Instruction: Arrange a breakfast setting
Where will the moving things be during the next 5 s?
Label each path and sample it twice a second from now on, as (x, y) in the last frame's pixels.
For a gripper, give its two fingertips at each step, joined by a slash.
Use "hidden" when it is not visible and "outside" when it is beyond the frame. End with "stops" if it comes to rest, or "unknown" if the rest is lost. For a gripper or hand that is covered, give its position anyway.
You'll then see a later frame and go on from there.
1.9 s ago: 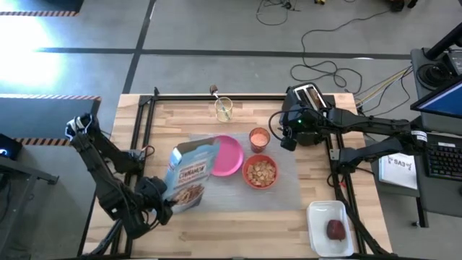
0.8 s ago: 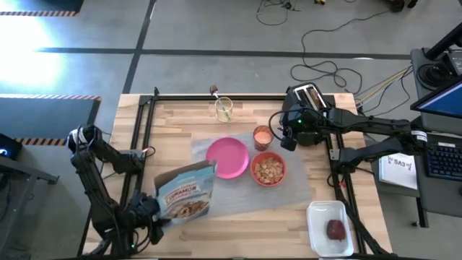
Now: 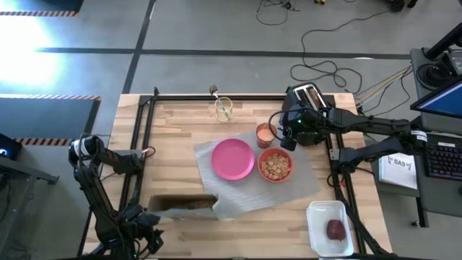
robot's left gripper: (158, 225)/(163, 232) (152, 216)/(160, 226) (157, 209)/(162, 229) (156, 203)/(162, 222) (156, 195)/(163, 214) (155, 186)/(162, 205) (155, 185)/(161, 204) (158, 185)/(163, 205) (161, 189)/(164, 209) (164, 188)/(167, 208) (165, 187)/(167, 206)

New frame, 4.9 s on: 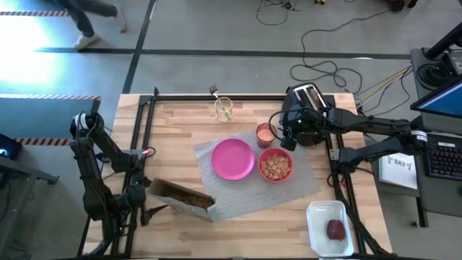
blue cinnamon cereal bag: (183, 199) (182, 202) (183, 203) (183, 203) (184, 204) (184, 204) (185, 204) (185, 201) (183, 192) (183, 186) (181, 175)
robot's left gripper: (164, 186)/(167, 206) (165, 195)/(166, 211) (163, 199)/(164, 215) (162, 191)/(164, 212) (165, 196)/(166, 217) (168, 196)/(168, 218) (169, 201)/(169, 214) (168, 204)/(168, 209) (159, 195)/(159, 197) (159, 191)/(159, 192) (159, 190)/(159, 190)

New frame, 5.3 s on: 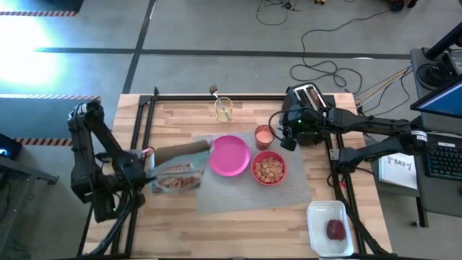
blue cinnamon cereal bag: (179, 168) (180, 160) (182, 152) (183, 148) (184, 141) (184, 130) (184, 121) (183, 121) (181, 122) (179, 122) (176, 120)
robot's left gripper: (156, 178)/(156, 178) (158, 172)/(158, 172) (165, 161)/(165, 161) (167, 166)/(167, 166) (169, 156)/(169, 156) (172, 145)/(172, 145) (176, 141)/(176, 141) (178, 144)/(178, 144) (177, 149)/(177, 149) (173, 151)/(173, 151) (173, 146)/(173, 146)

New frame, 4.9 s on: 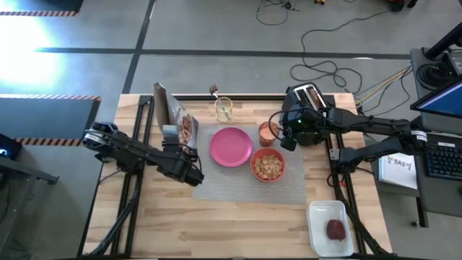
blue cinnamon cereal bag: (177, 121) (173, 114) (161, 111) (155, 108) (150, 105) stops
robot's left gripper: (174, 147)/(174, 147) (173, 140)/(173, 140) (163, 137)/(163, 137) (158, 130)/(158, 130) (155, 128)/(155, 128) (155, 136)/(159, 134) (168, 151)/(176, 151) (213, 156)/(218, 162) (216, 156)/(220, 163) (211, 154)/(214, 161) (207, 166)/(209, 172)

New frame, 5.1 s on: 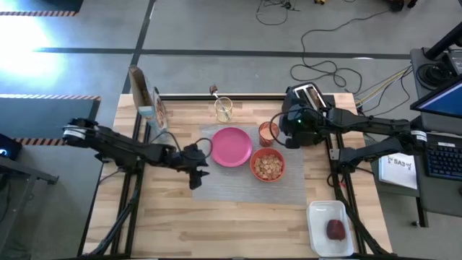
grey placemat: (250, 164) (249, 167) (242, 172) (232, 174) (228, 177) stops
pink plate: (231, 147) (229, 150) (221, 155) (212, 157) (209, 159) stops
red bowl of cereal: (267, 165) (267, 166) (259, 171) (249, 175) (245, 177) stops
cup of orange drink: (269, 134) (266, 135) (257, 139) (249, 143) (245, 145) stops
robot's left gripper: (208, 166)/(209, 173) (207, 175)/(208, 182) (193, 183)/(194, 189) (187, 183)/(188, 189) (184, 187)/(185, 193) (198, 172)/(198, 180) (203, 165)/(204, 173) (197, 159)/(199, 167) (194, 153)/(196, 161) (192, 152)/(194, 159) (190, 150)/(193, 158)
robot's right gripper: (280, 124)/(280, 119) (278, 124)/(281, 120) (278, 124)/(282, 121) (278, 124)/(282, 120) (277, 124)/(281, 120) (275, 125)/(279, 121) (289, 106)/(293, 103) (305, 97)/(310, 94) (313, 93)/(318, 91) (310, 94)/(315, 91) (313, 92)/(318, 89)

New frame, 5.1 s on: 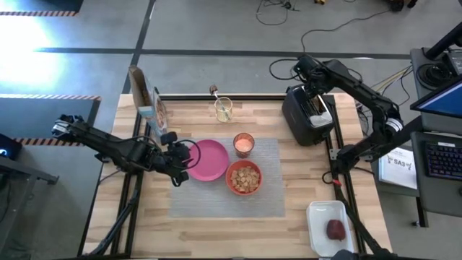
slice of toast: (313, 101) (313, 101) (313, 101) (308, 97) (303, 94) (298, 90) (254, 118) (226, 139) (212, 154) (208, 159) (207, 162)
robot's right gripper: (313, 91)/(319, 89) (312, 93)/(317, 90) (313, 93)/(315, 92) (314, 93)/(314, 92) (315, 87)/(316, 87) (303, 82)/(304, 82) (256, 106)/(257, 106) (225, 133)/(225, 132) (213, 146)/(213, 146) (208, 152)/(208, 151) (208, 155)/(209, 152)

